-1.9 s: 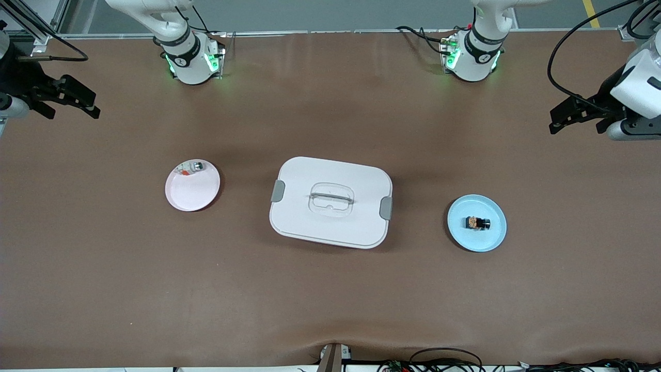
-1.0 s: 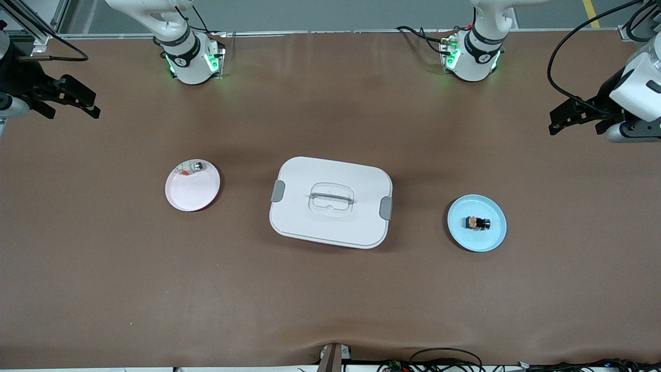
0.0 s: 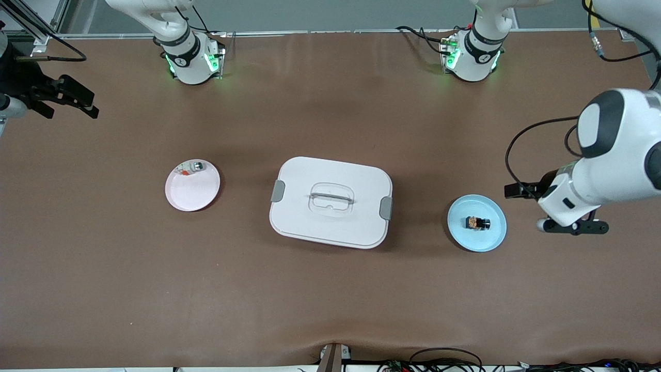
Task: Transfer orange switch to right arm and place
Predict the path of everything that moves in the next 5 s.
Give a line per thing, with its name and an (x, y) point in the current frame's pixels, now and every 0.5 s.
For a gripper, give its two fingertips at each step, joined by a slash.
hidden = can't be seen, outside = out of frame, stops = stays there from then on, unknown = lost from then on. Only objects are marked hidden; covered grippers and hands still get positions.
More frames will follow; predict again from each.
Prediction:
robot's left gripper: (508, 195)/(543, 196) (496, 214)/(529, 216) (481, 216)/(511, 220) (476, 218)/(505, 222) (471, 219)/(499, 224) (466, 221)/(494, 225) (465, 221)/(493, 225) (464, 220)/(491, 224) stops

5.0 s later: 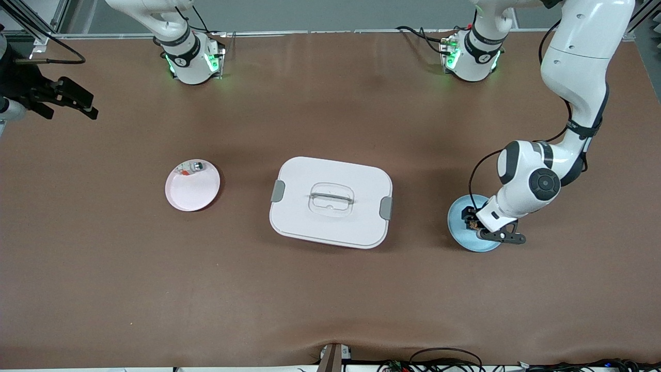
orange and black switch: (476, 222) (479, 223) (460, 210) (419, 195) (382, 172) (348, 163) (315, 158) (295, 158) (290, 160) stops
robot's left gripper: (467, 221)/(487, 224) (471, 224)/(492, 224) (455, 209)/(476, 205) (411, 195)/(430, 185) (371, 176)/(387, 159) (328, 161)/(340, 139) (299, 161)/(307, 137) (289, 167)/(295, 142) (286, 168)/(290, 142) stops
robot's right gripper: (54, 115)/(95, 116) (54, 115)/(95, 116) (53, 116)/(94, 116) (44, 117)/(86, 118) (50, 129)/(90, 128) (99, 123)/(127, 117) (149, 130)/(170, 126) (212, 133)/(234, 128) (244, 133)/(269, 127) (256, 147)/(281, 142) (271, 154)/(294, 152)

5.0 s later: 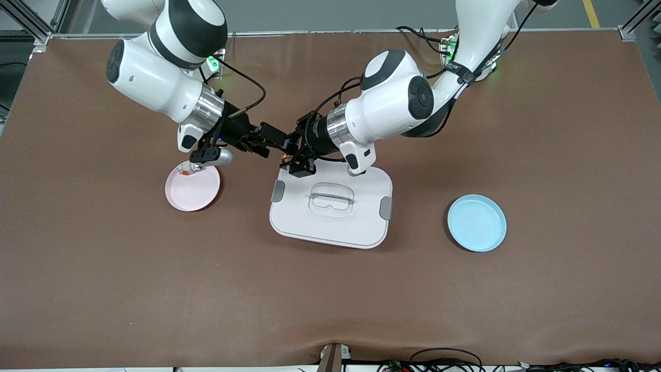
orange and black switch: (286, 158) (286, 158) (286, 158) (286, 158) (286, 158) (286, 159) (264, 155) (220, 151) (201, 157) (200, 164) (194, 170)
robot's left gripper: (282, 166)/(286, 140) (281, 165)/(285, 140) (281, 166)/(285, 141) (281, 167)/(285, 142) (283, 171)/(287, 139) (287, 177)/(293, 143) (320, 190)/(331, 159) (367, 191)/(391, 169) (421, 191)/(456, 180) (484, 200)/(522, 194) (506, 189)/(547, 183)
robot's right gripper: (270, 154)/(293, 152) (280, 153)/(304, 150) (289, 155)/(300, 154) (290, 157)/(299, 155) (290, 157)/(299, 154) (286, 160)/(296, 156) (265, 156)/(275, 149) (201, 150)/(210, 140) (190, 159)/(196, 148) (197, 170)/(201, 160) (187, 176)/(190, 166)

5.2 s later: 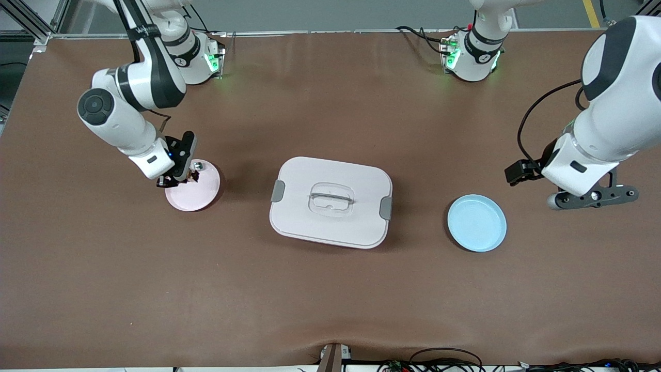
orange and black switch: (190, 176) (193, 185) stops
robot's left gripper: (513, 182)/(554, 177) (543, 161)/(589, 162) (559, 134)/(604, 135) (559, 130)/(604, 131) (561, 134)/(605, 134) (576, 129)/(621, 128) (567, 124)/(612, 125) (547, 122)/(593, 124) (550, 125)/(595, 127) stops
robot's right gripper: (183, 182)/(186, 172) (188, 191)/(191, 182) (188, 194)/(191, 185) (187, 198)/(189, 189) (188, 197)/(191, 188) (187, 198)/(192, 183) (186, 200)/(191, 176) (176, 191)/(184, 165) (155, 172)/(173, 147) (128, 159)/(157, 138) (106, 146)/(141, 129)

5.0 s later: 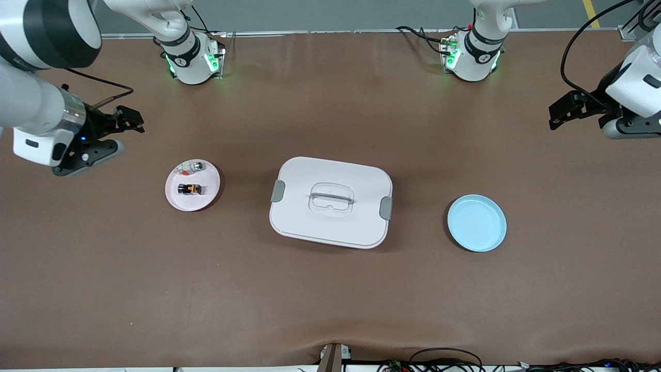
robot's right gripper: (105, 145)/(140, 129) (70, 129)/(111, 122) (50, 128)/(94, 123) (30, 126)/(75, 123) (33, 120)/(77, 121) (38, 119)/(82, 120) (42, 114)/(83, 115) (45, 112)/(86, 114) (43, 116)/(84, 117) stops

